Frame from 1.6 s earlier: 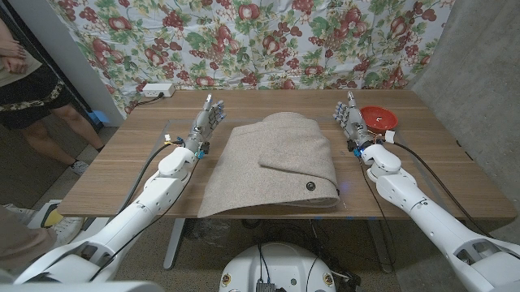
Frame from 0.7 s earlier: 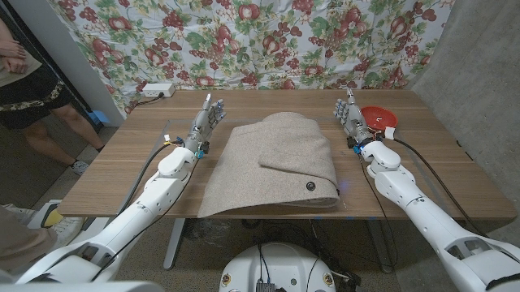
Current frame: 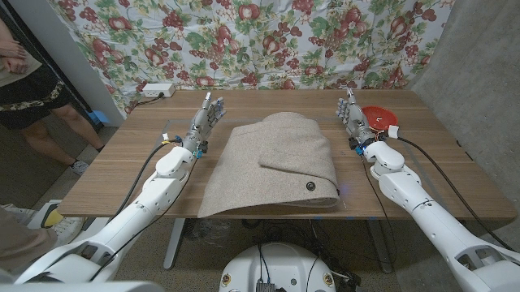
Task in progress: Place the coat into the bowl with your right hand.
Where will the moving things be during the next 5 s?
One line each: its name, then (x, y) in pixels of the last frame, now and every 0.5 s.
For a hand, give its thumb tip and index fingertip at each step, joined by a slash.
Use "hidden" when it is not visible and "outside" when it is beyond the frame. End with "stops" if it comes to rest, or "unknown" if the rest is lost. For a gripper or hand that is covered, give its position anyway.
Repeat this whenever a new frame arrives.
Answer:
right robot hand: (349, 89)/(340, 100) (349, 91)/(342, 101) (348, 92)/(343, 103) (348, 95)/(344, 105) (349, 98)/(346, 109) (350, 102)/(348, 113) (348, 105)/(348, 116) (347, 106)/(348, 118) (348, 108)/(350, 119) (348, 110)/(350, 121) (348, 113)/(350, 122)

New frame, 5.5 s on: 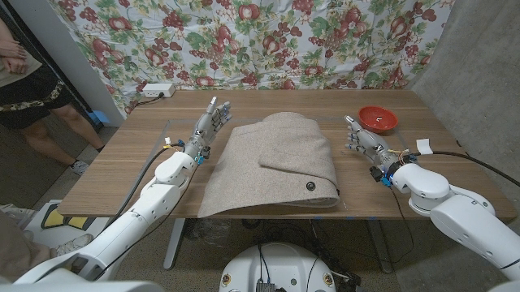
beige wool coat: (275, 166) (275, 166) (275, 166) (275, 166) (275, 166) (275, 166) (271, 167) (261, 170) stops
right robot hand: (346, 117)/(349, 127) (343, 120)/(345, 131) (339, 123)/(340, 135) (334, 126)/(336, 136) (330, 126)/(331, 138) (325, 127)/(327, 139) (318, 127)/(322, 138) (305, 140)/(313, 142) (297, 152)/(308, 148) (294, 161)/(306, 152) (295, 158)/(307, 149)

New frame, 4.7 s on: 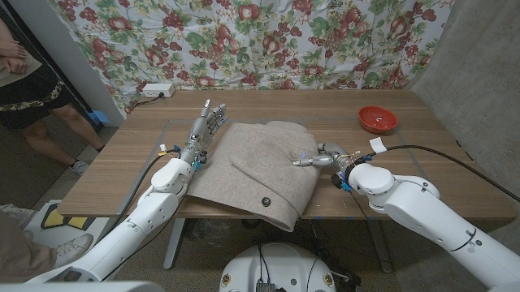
beige wool coat: (258, 171) (261, 169) (263, 167) (265, 165) (274, 159) (283, 152) (294, 146) (305, 141) (314, 136) (321, 132) (327, 127)
right robot hand: (293, 163)/(305, 153) (296, 154)/(308, 146) (299, 145)/(310, 139) (302, 136)/(312, 131) (310, 124)/(319, 120) (317, 113)/(325, 108) (326, 100)/(334, 92) (335, 89)/(342, 79) (341, 80)/(350, 71) (346, 70)/(353, 60) (350, 59)/(357, 50)

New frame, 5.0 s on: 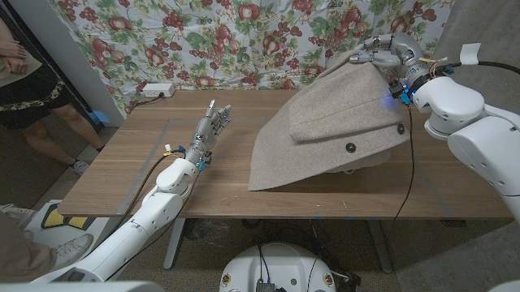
beige wool coat: (327, 127) (333, 122) (337, 116) (345, 109) (358, 94) (367, 86) (376, 79) (380, 77) (384, 75) (388, 73) (396, 74)
right robot hand: (350, 59)/(357, 50) (353, 47)/(360, 37) (357, 36)/(364, 24) (369, 20)/(375, 9) outside outside outside outside outside outside outside

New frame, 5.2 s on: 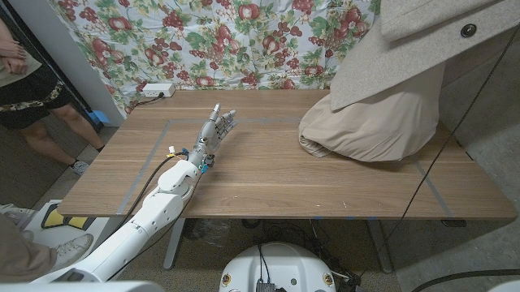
beige wool coat: (399, 75) (404, 78) (409, 84) (406, 95) (403, 105) (397, 114) (388, 122) (381, 126) stops
right robot hand: outside outside outside outside outside (461, 46)/(465, 39) (442, 69)/(444, 62) (424, 85)/(426, 79) (412, 93)/(415, 86) (408, 85)/(413, 78) (405, 73)/(413, 66)

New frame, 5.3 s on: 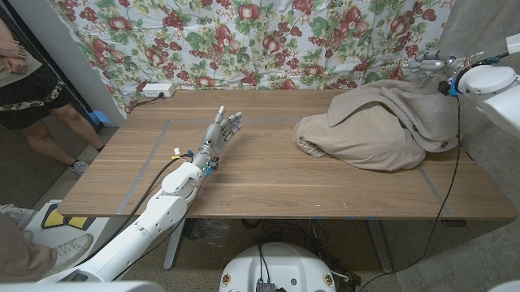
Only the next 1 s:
right robot hand: (403, 67)/(413, 59) (405, 50)/(403, 51) (408, 33)/(394, 43)

